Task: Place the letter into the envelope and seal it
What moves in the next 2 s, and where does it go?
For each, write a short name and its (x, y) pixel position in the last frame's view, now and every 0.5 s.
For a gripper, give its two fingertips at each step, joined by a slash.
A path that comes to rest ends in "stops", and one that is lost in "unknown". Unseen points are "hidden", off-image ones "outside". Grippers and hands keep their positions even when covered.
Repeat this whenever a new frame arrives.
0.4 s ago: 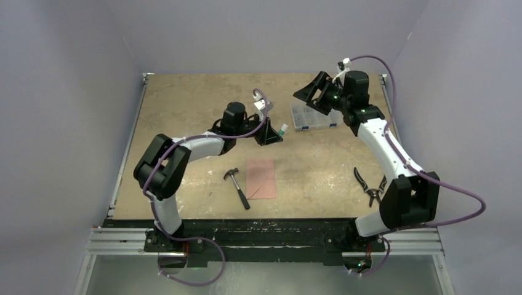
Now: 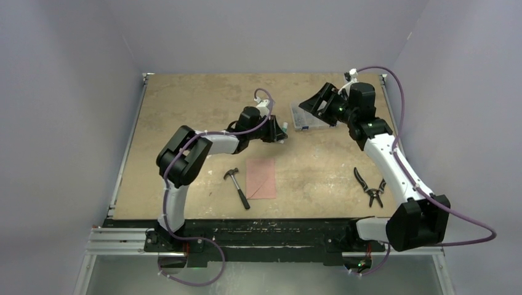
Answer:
robot's left gripper: (285, 136)/(287, 136) (287, 129)/(290, 128) (286, 129)/(293, 128) (276, 125)/(286, 124) (200, 85)/(223, 82)
robot's right gripper: (301, 105)/(313, 112) (304, 110)/(316, 117) (304, 112)/(317, 118) (307, 108)/(321, 114) (344, 51)/(365, 61)

